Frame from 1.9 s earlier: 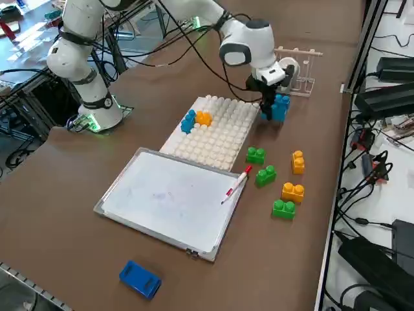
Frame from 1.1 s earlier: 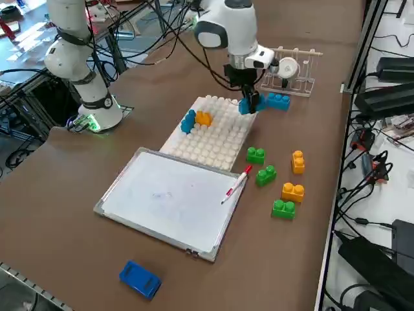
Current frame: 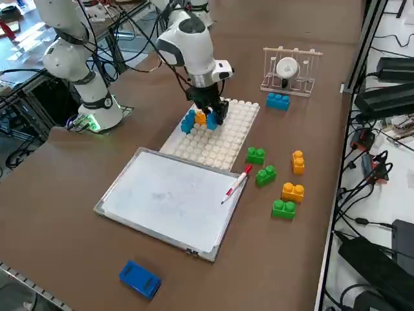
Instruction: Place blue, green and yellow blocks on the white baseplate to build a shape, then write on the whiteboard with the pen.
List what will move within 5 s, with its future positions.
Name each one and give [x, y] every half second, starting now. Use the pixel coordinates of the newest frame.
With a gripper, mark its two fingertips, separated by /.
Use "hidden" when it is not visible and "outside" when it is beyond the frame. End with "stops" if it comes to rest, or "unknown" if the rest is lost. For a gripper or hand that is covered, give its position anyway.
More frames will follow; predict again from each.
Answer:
blue block: [214, 119] [210, 121] [207, 123] stops
gripper: [219, 124]/[211, 121] [216, 126]/[207, 124] [212, 128]/[204, 126] [212, 129]/[204, 126] [212, 129]/[204, 127] [213, 130]/[205, 127] [213, 130]/[205, 128] [214, 131]/[205, 129] [214, 131]/[205, 129] [214, 136]/[197, 131] [213, 136]/[197, 131]

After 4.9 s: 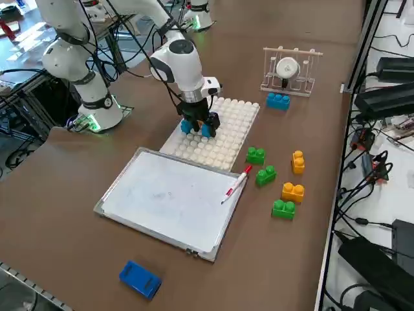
gripper: [213, 136]/[197, 131] [216, 134]/[198, 129] [216, 126]/[197, 121] [217, 120]/[198, 115] [220, 124]/[201, 118] [246, 127]/[227, 121] [257, 140]/[246, 127] [261, 154]/[257, 138] [261, 160]/[259, 143] [259, 163]/[258, 149] [260, 161]/[259, 153]

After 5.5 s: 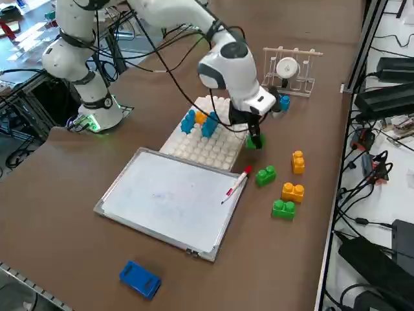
green block: [256, 141] [238, 129] [232, 126] [229, 126] [227, 126] [224, 128] [221, 131] stops
gripper: [258, 147]/[257, 139] [242, 133]/[242, 124] [225, 131]/[225, 123] [223, 128]/[223, 121] [230, 131]/[231, 124] [227, 136]/[230, 128] [222, 139]/[225, 132] stops

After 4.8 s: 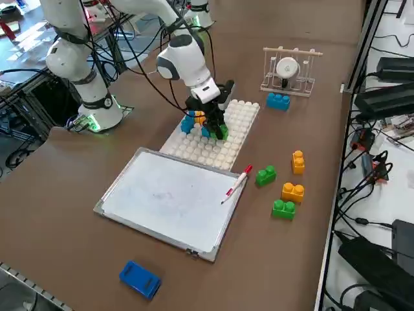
gripper: [221, 138]/[224, 131] [221, 138]/[224, 131] [220, 140]/[223, 133] [220, 140]/[223, 133] [219, 142]/[224, 129] [221, 138]/[228, 123] [231, 124]/[237, 107] [251, 103]/[259, 87] [265, 98]/[275, 83] [272, 100]/[282, 85] [273, 107]/[283, 93]

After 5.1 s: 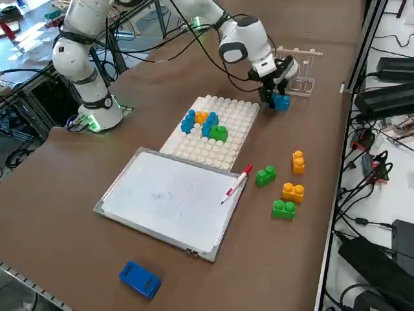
blue block: [278, 101] [278, 102] [278, 99] [277, 92] [268, 85] [252, 93] [240, 100] [241, 106] [241, 111] [235, 117] [231, 121]
gripper: [273, 108]/[283, 94] [276, 106]/[283, 97] [279, 103]/[283, 98] [279, 93]/[282, 87] [271, 86]/[270, 79] [259, 89]/[253, 83] [245, 100]/[237, 97] [255, 104]/[245, 103] [250, 106]/[240, 106] [240, 116]/[230, 114] [235, 119]/[226, 118]

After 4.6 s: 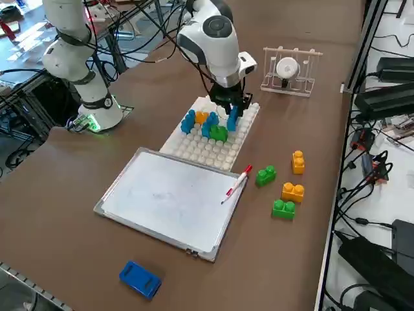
blue block: [233, 118] [230, 122] [229, 125] [232, 125] [234, 125] [234, 127] [233, 128] [232, 128] [232, 128] stops
gripper: [239, 115]/[230, 114] [235, 121]/[226, 119] [236, 120]/[227, 118] [242, 117]/[233, 116] [241, 121]/[232, 120] [240, 123]/[231, 121] [239, 124]/[230, 122] [237, 124]/[228, 122] [237, 124]/[228, 123] [238, 125]/[229, 123] [238, 129]/[229, 127]

